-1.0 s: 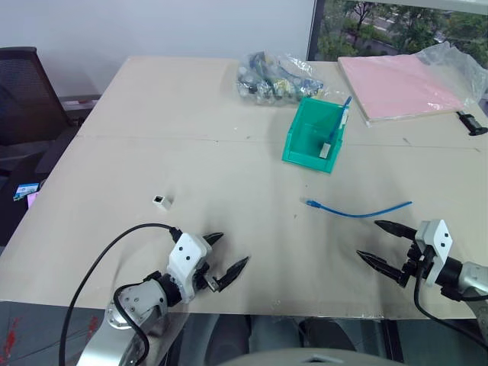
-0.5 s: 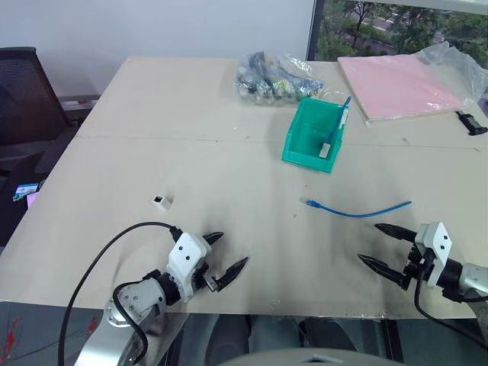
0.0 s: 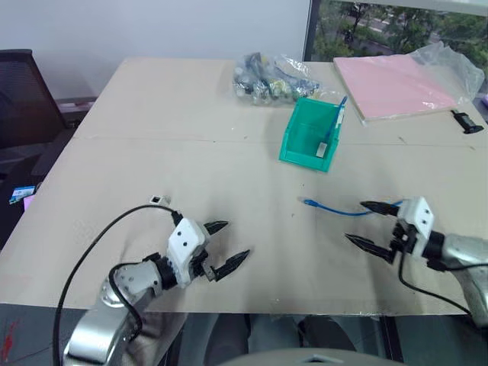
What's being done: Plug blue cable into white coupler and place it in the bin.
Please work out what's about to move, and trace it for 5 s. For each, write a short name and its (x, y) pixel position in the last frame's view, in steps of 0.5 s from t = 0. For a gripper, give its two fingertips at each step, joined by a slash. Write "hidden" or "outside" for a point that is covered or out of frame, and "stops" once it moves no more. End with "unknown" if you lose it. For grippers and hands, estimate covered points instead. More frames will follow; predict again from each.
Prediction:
blue network cable: (354, 213) (353, 211) (323, 213) (325, 216) (325, 216) (333, 204) (342, 192) (353, 188) (354, 182) (360, 170) (346, 167)
left gripper: (229, 223)/(250, 249) (236, 210)/(249, 246) (233, 214)/(243, 249) (258, 209)/(268, 242) (278, 205)/(279, 225) (292, 204)/(294, 216) (307, 203)/(309, 207) (310, 204)/(312, 208) (288, 197)/(297, 210) (223, 184)/(250, 194) (159, 209)/(190, 207)
right gripper: (360, 203)/(345, 235) (311, 196)/(307, 210) (280, 216)/(279, 222) (317, 201)/(310, 238) (342, 214)/(327, 250) (332, 205)/(318, 229) (322, 195)/(309, 208) (315, 194)/(311, 198) (318, 190)/(314, 194) (322, 180)/(319, 185) (306, 182)/(303, 188)

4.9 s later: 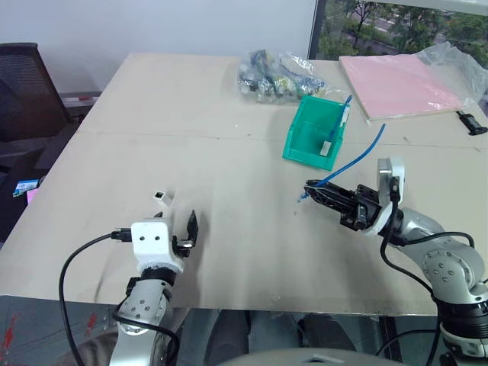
blue network cable: (347, 166) (345, 171) (345, 170) (346, 164) (334, 167) (327, 164) (331, 169) (333, 171) (328, 168) (322, 166) (318, 164)
white coupler: (162, 199) (161, 200) (162, 198) (189, 191) (256, 204) (285, 213) stops
left gripper: (162, 211)/(193, 210) (149, 199)/(176, 195) (158, 192)/(175, 190) (189, 182)/(202, 183) (262, 199)/(270, 208) (294, 211)/(299, 225) stops
right gripper: (307, 181)/(303, 188) (303, 186)/(300, 191) (303, 184)/(300, 190) (302, 179)/(299, 184) (294, 194)/(292, 201) (287, 202)/(285, 209) (287, 202)/(285, 210) (289, 202)/(287, 210) (287, 203)/(285, 210) (284, 204)/(283, 211) (281, 204)/(280, 211)

